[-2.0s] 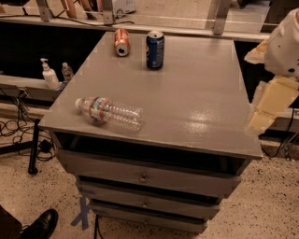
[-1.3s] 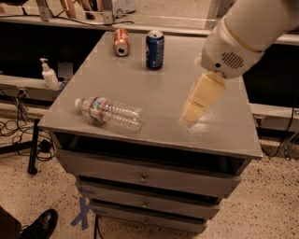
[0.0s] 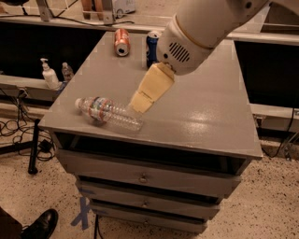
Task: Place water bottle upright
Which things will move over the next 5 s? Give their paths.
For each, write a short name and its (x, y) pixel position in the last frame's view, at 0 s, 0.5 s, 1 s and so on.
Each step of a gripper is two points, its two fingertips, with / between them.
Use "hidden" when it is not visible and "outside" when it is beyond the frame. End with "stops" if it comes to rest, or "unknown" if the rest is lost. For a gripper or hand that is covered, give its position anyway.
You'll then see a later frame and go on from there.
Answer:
clear plastic water bottle: (110, 113) (110, 113) (110, 113) (110, 113) (110, 113) (110, 113) (110, 113) (112, 112) (114, 111) (114, 106) (111, 94)
robot gripper: (132, 116)/(158, 60) (124, 112)/(150, 57) (110, 108)/(136, 57) (94, 109)/(122, 61) (79, 115)/(111, 69) (68, 122)/(102, 78) (65, 131)/(96, 86) (76, 126)/(99, 91) (87, 121)/(103, 95) (93, 113)/(104, 93) (89, 98)/(100, 78)

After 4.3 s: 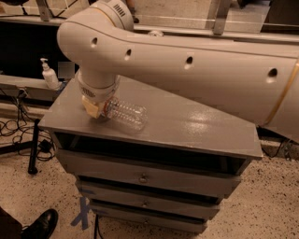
clear plastic water bottle: (115, 110) (112, 98) (110, 86) (108, 74) (108, 63) (122, 54) (114, 47) (117, 49) (121, 50) (127, 54) (136, 62)
robot gripper: (94, 118)/(106, 98) (90, 103)/(102, 83) (86, 88)/(98, 68) (84, 72)/(96, 54) (85, 54)/(99, 40) (103, 43)/(120, 33) (96, 36)/(114, 26) (100, 38)/(118, 28) (104, 40)/(123, 30) (112, 44)/(131, 34) (123, 52)/(142, 42)

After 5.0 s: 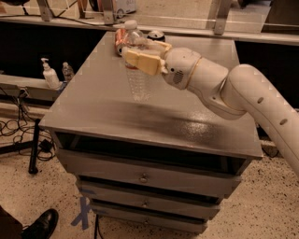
clear plastic water bottle: (136, 62) (149, 69) (162, 71) (174, 73) (181, 75) (187, 77) (194, 79) (199, 82) (202, 84) (205, 87) (206, 89)
robot gripper: (123, 52)/(142, 42) (136, 59)/(153, 49) (150, 61)/(168, 50) (163, 65)/(180, 53) (171, 67)/(188, 55) (178, 69)/(195, 56) (185, 70)/(203, 57) (190, 73)/(208, 60) (193, 76)/(211, 63) (196, 80)/(215, 67) (197, 82)/(216, 69)

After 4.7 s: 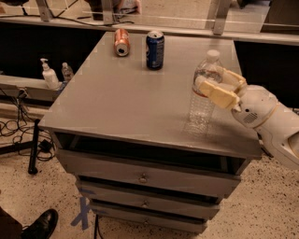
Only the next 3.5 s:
robot gripper: (197, 81)/(216, 68) (197, 82)/(216, 69) (197, 83)/(216, 70) (198, 84)/(221, 68) (196, 94)/(227, 66) (199, 104)/(235, 67) (222, 104)/(260, 65) (265, 104)/(291, 64)

